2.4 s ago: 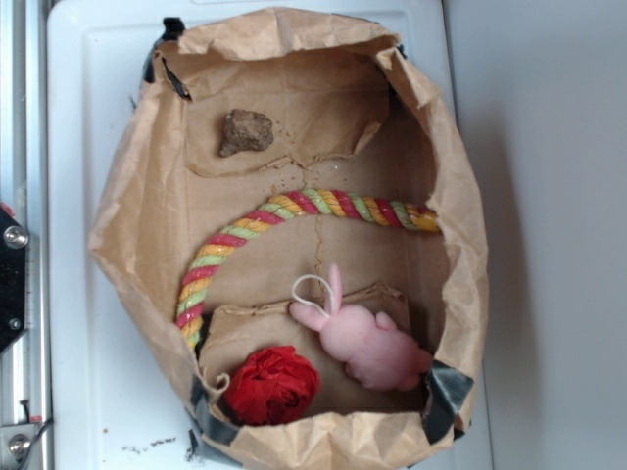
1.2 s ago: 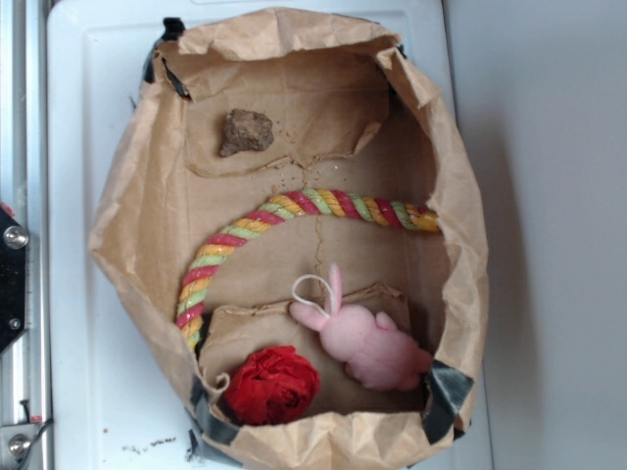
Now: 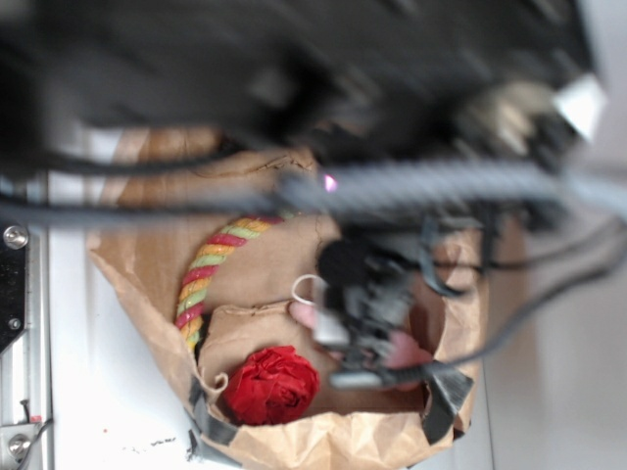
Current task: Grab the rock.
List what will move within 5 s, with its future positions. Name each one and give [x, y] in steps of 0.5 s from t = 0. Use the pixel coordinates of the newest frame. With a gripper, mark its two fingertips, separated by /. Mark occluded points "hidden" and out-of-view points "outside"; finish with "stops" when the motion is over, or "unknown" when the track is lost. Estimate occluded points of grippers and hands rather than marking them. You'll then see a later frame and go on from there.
black robot gripper: [330, 180]/[331, 260] [304, 165]/[300, 247] [284, 255]/[289, 343] [296, 261]/[298, 346] [304, 255]/[310, 340] [289, 219]/[296, 302] [273, 193]/[296, 267] [262, 175]/[304, 239] [264, 170]/[310, 226] [266, 165]/[316, 214] [267, 160]/[322, 201]

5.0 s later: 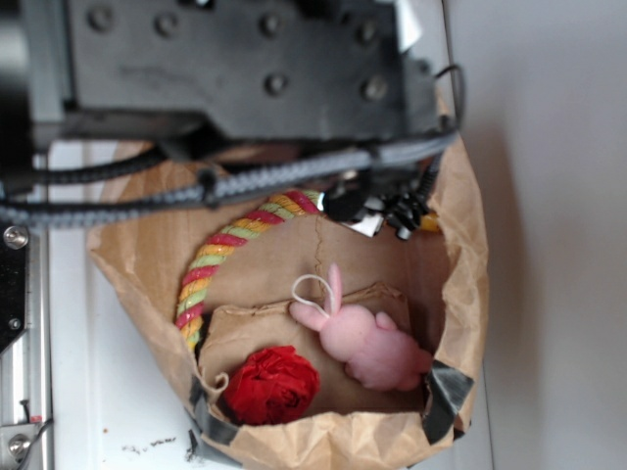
black robot gripper: [267, 160]/[322, 201] [270, 160]/[326, 200] [273, 161]/[329, 198] [273, 166]/[328, 199] [264, 163]/[321, 188] [246, 143]/[307, 159] [244, 104]/[311, 118] [218, 131]/[284, 146] [220, 129]/[286, 144] [209, 129]/[276, 142] [192, 132]/[260, 144]

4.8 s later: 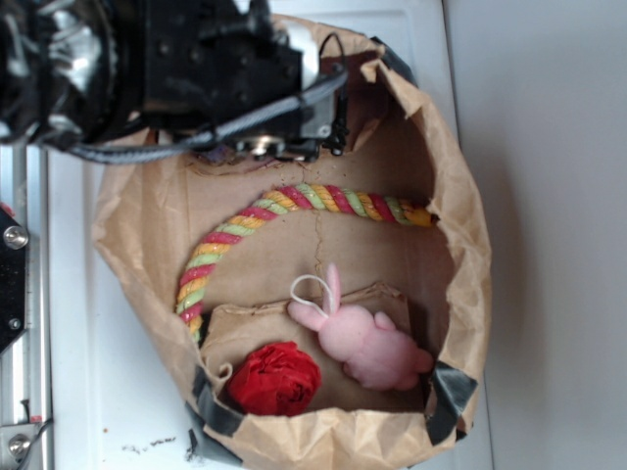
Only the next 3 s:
black robot gripper: [198, 130]/[265, 141] [188, 135]/[254, 148] [193, 141]/[248, 153] [198, 146]/[242, 159] [197, 154]/[240, 170] [194, 162]/[238, 183] [220, 183]/[267, 206]

